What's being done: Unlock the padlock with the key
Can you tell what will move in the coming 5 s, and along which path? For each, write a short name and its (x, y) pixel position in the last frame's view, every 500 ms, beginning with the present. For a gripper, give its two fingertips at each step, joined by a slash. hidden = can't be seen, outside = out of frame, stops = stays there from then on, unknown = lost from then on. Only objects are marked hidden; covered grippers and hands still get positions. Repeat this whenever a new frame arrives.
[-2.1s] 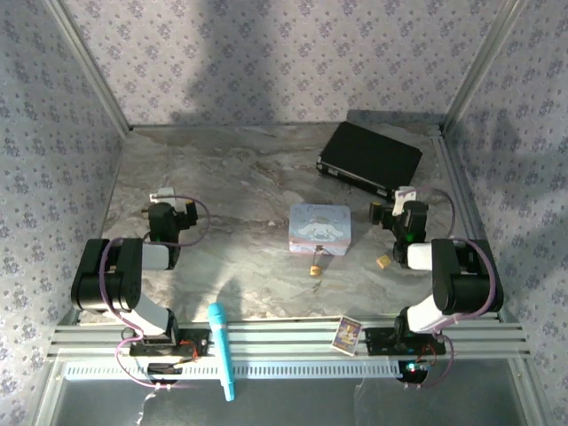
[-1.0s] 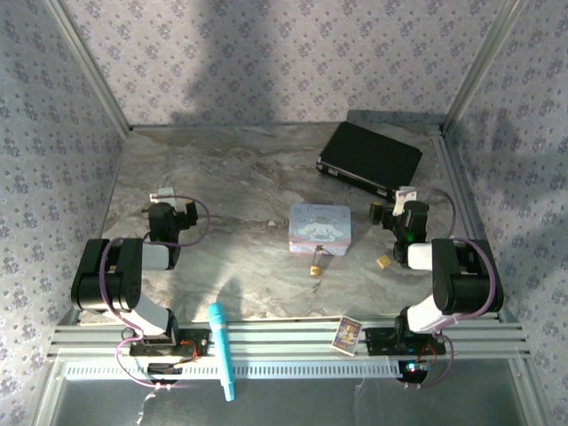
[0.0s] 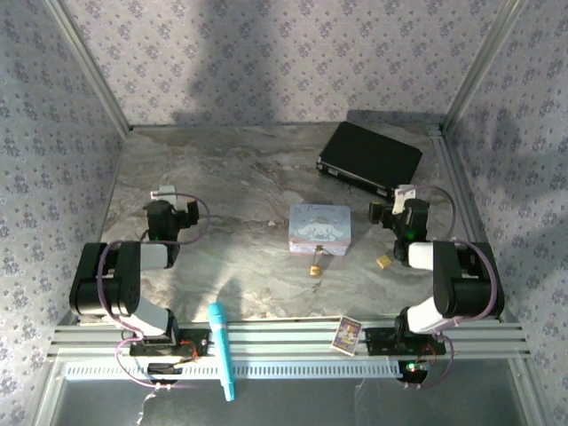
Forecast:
small silver key: (316, 287) (316, 287) (316, 287) (316, 287) hidden hidden hidden hidden hidden hidden (298, 259)
robot's left gripper: (158, 206)/(189, 202) (151, 187)/(181, 176) (204, 215)/(231, 204) (232, 241)/(260, 234) (240, 245)/(267, 239) (242, 247)/(270, 241) (244, 246)/(271, 240) (245, 246)/(272, 241) (246, 246)/(274, 240) (264, 242)/(283, 238) (286, 235)/(297, 232)
robot's right gripper: (377, 203)/(406, 204) (394, 181)/(425, 189) (346, 228)/(372, 234) (317, 277)/(337, 276) (312, 279)/(327, 278) (315, 282)/(327, 281) (317, 286)/(329, 285) (318, 289)/(326, 289) (323, 290)/(323, 290) (324, 286)/(324, 286) (310, 267)/(310, 267)

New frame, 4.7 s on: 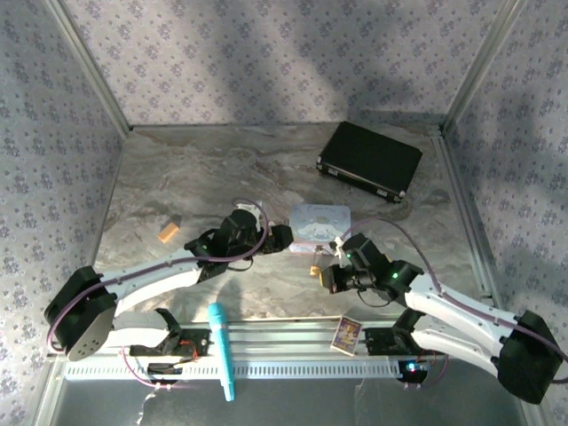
small silver key: hidden (298, 259) (294, 253) (293, 249) (286, 222) (283, 211) (281, 212) (279, 214) (300, 221) (332, 239) (341, 254)
robot's left gripper: (274, 237)/(291, 234) (292, 231)/(301, 229) (301, 236)/(303, 236) (301, 235)/(301, 235) (285, 207)/(286, 207) (281, 197)/(282, 196) (281, 195)/(281, 194) (279, 195)/(279, 194) (262, 201)/(282, 189) (288, 244)/(302, 243) (311, 258)/(324, 259)
robot's right gripper: (321, 278)/(321, 278) (302, 259)/(303, 258) (297, 252)/(297, 252) (297, 247)/(301, 245) (297, 208)/(305, 212) (289, 207)/(291, 209) (280, 212)/(281, 212) (281, 211)/(281, 211) (307, 211)/(307, 211) (339, 241)/(339, 242) (346, 252)/(346, 252)

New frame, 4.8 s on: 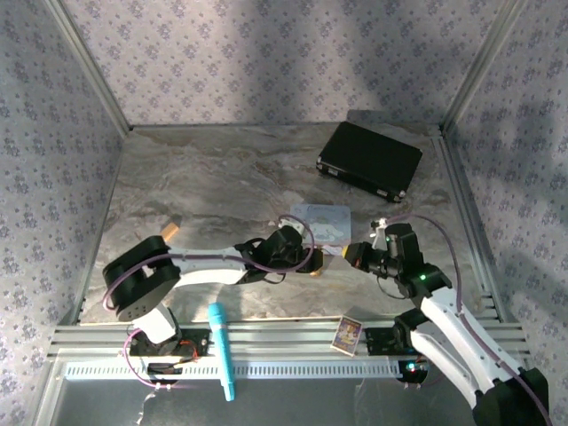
blue and pink cartoon tin box: (319, 229) (319, 229) (319, 229) (308, 230) (297, 231) (306, 223) (311, 224) stops
small brass padlock: (316, 264) hidden hidden hidden (295, 264) (311, 257) (311, 260) stops
small silver key: (341, 253) (341, 256) (342, 260) (331, 262) (320, 265) (325, 262) (328, 272) (326, 273) (322, 272) stops
robot's left gripper: (306, 257)/(320, 258) (310, 260)/(324, 262) (318, 260)/(323, 260) (310, 256)/(312, 255) (290, 257)/(291, 257) (312, 250)/(313, 249) (309, 256)/(313, 252) (309, 259)/(319, 253) (312, 260)/(316, 258) (308, 263)/(311, 261) (313, 260)/(314, 258)
robot's right gripper: (344, 252)/(344, 252) (345, 255)/(346, 255) (346, 259)/(346, 259) (337, 267)/(337, 267) (322, 267)/(322, 268) (331, 265)/(331, 265) (331, 275)/(331, 275) (332, 275)/(332, 275) (329, 274)/(330, 275) (324, 271)/(324, 271) (322, 269)/(322, 269)

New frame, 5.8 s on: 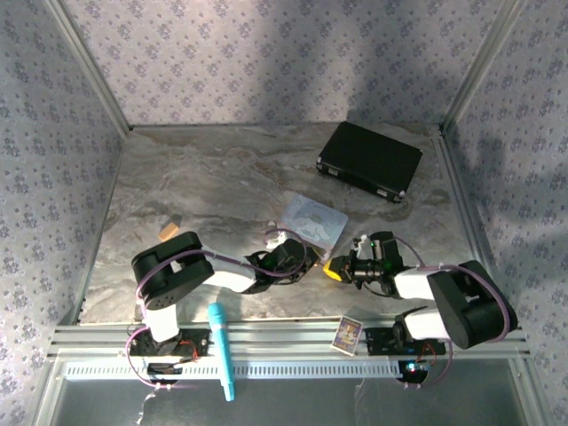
robot's right gripper: (325, 268)/(325, 268) (325, 268)/(325, 268) (326, 265)/(326, 265) (328, 261)/(328, 262) (329, 259)/(329, 259) (322, 255)/(322, 255) (320, 254)/(325, 259) (323, 256)/(341, 257) (321, 264)/(332, 259) (318, 268)/(326, 263) (316, 268)/(322, 263)

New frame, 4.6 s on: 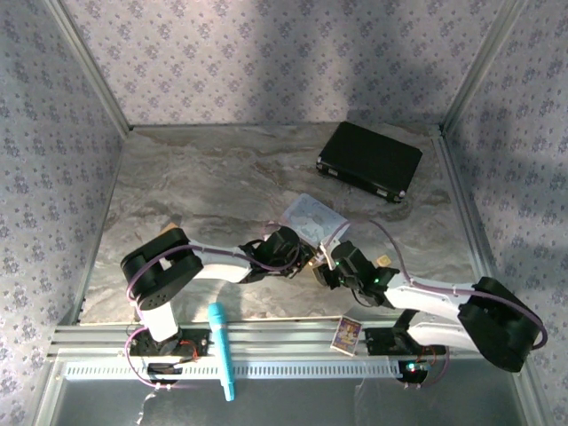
blue and pink cartoon tin box: (314, 226) (314, 225) (313, 225) (312, 224) (309, 224) (302, 227) (300, 228) (296, 225) (287, 224) stops
small brass padlock: (311, 259) (311, 259) (311, 257) (311, 257) (307, 260) (294, 263) (288, 264) hidden hidden hidden hidden
small silver key: (314, 268) (313, 267) (316, 265) (316, 264) (311, 268) (297, 273) (288, 276) (283, 274) hidden hidden hidden
robot's left gripper: (310, 259)/(312, 257) (310, 258)/(312, 256) (311, 257)/(312, 255) (311, 257)/(312, 255) (306, 261)/(308, 260) (292, 263)/(295, 261) (284, 264)/(291, 262) (276, 264)/(284, 263) (266, 263)/(274, 264) (270, 267)/(276, 268) (272, 264)/(278, 265)
robot's right gripper: (316, 268)/(325, 262) (316, 266)/(320, 263) (318, 262)/(320, 261) (318, 261)/(326, 258) (324, 252)/(335, 250) (328, 247)/(340, 245) (328, 245)/(341, 244) (329, 233)/(343, 234) (326, 222)/(340, 224) stops

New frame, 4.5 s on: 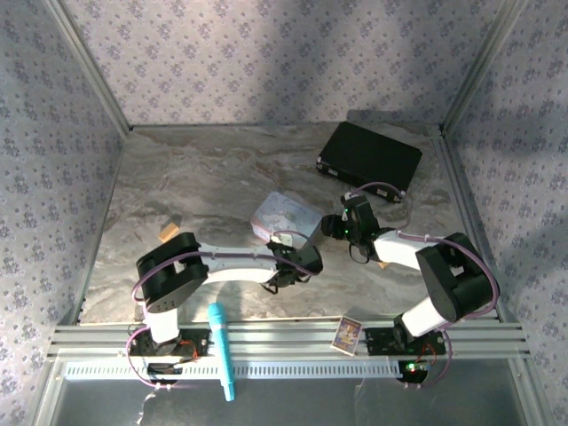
blue and pink cartoon tin box: (287, 224) (287, 224) (287, 224) (287, 224) (287, 223) (287, 222) (290, 224) (314, 224) (318, 221) (319, 218) (318, 214)
robot's left gripper: (270, 267)/(277, 268) (272, 264)/(278, 265) (278, 261)/(295, 264) (221, 238)/(253, 231) (217, 245)/(248, 236) (217, 249)/(248, 240) (216, 252)/(247, 244) (253, 229)/(280, 244) (295, 224)/(309, 243) (300, 230)/(308, 243) (304, 231)/(311, 241)
robot's right gripper: (326, 222)/(339, 224) (326, 222)/(340, 224) (329, 223)/(344, 224) (301, 249)/(325, 245) (273, 260)/(293, 255) (273, 261)/(287, 257) (287, 264)/(294, 262) (319, 265)/(327, 265) (325, 262)/(331, 263) (324, 258)/(330, 260) (324, 250)/(330, 253)

